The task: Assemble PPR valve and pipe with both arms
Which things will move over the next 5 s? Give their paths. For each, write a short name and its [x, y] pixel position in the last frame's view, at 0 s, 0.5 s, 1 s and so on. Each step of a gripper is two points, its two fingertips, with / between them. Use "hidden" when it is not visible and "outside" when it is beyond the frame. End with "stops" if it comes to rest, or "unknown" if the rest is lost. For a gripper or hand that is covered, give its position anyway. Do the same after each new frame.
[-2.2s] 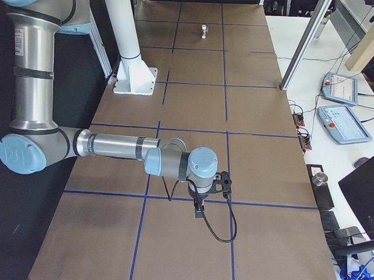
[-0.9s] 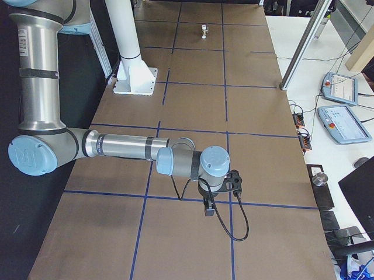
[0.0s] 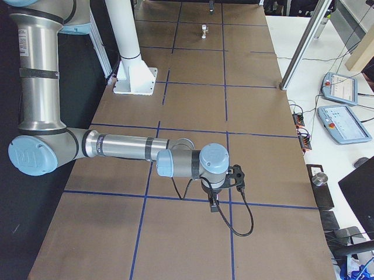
white PPR valve: [204, 32] [204, 32] [204, 32] [204, 32] [205, 31] [206, 31] [208, 34] [208, 46] [204, 63] [200, 79] [200, 79]
robot's left gripper: [212, 12]/[211, 16] [206, 22]/[205, 27] [204, 25]/[203, 31] [203, 26]/[203, 31] [203, 28]/[203, 31] [204, 28]/[204, 30] [209, 33]/[209, 35] [201, 50]/[202, 53] [199, 68]/[200, 71] [199, 74]/[200, 77] [199, 75]/[200, 78]

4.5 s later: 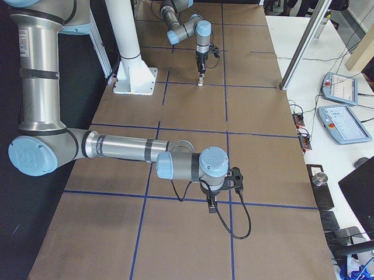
robot's left gripper: [199, 74]/[201, 77] [199, 75]/[200, 78] [199, 67]/[201, 75] [205, 49]/[204, 56] [216, 23]/[213, 29] outside/[206, 4] outside/[199, 1] stops
robot's right gripper: [208, 185]/[211, 207] [208, 185]/[211, 207] [208, 185]/[211, 206] [208, 183]/[212, 205] [210, 180]/[214, 201] [216, 167]/[219, 187] [208, 154]/[208, 171] [201, 149]/[200, 164] [196, 149]/[196, 163] stops

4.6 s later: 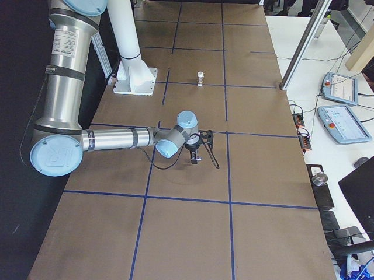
small chrome pipe fitting: [197, 159] [197, 159] [197, 159] [200, 153] [209, 130] [214, 106] [208, 78] [205, 71] [204, 68] [202, 68] [200, 68]
robot's right gripper: [195, 150]/[196, 163] [196, 151]/[196, 163] [196, 157]/[196, 161] [199, 155]/[199, 159] [212, 125]/[212, 129] [212, 88]/[211, 91] [208, 68]/[206, 71] [209, 63]/[206, 66] [204, 67]/[202, 69] [202, 67]/[200, 69] [201, 67]/[199, 69]

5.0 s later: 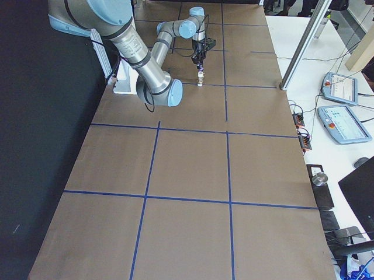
robot's right gripper: [201, 67]/[199, 69] [202, 67]/[200, 69] [202, 68]/[200, 70] [202, 68]/[200, 70] [202, 68]/[199, 70] [201, 69]/[199, 70] [203, 69]/[200, 71] [202, 71]/[200, 73] [202, 70]/[199, 73] [205, 65]/[199, 72] [217, 74]/[213, 81]

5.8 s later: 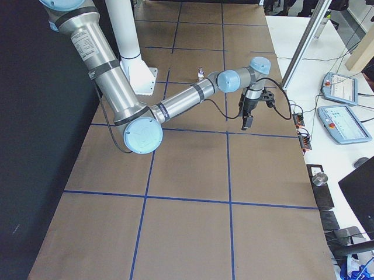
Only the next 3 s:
robot's right gripper: [240, 116]/[243, 129] [232, 152]/[238, 168] [207, 180]/[213, 199] [200, 184]/[202, 205] stops

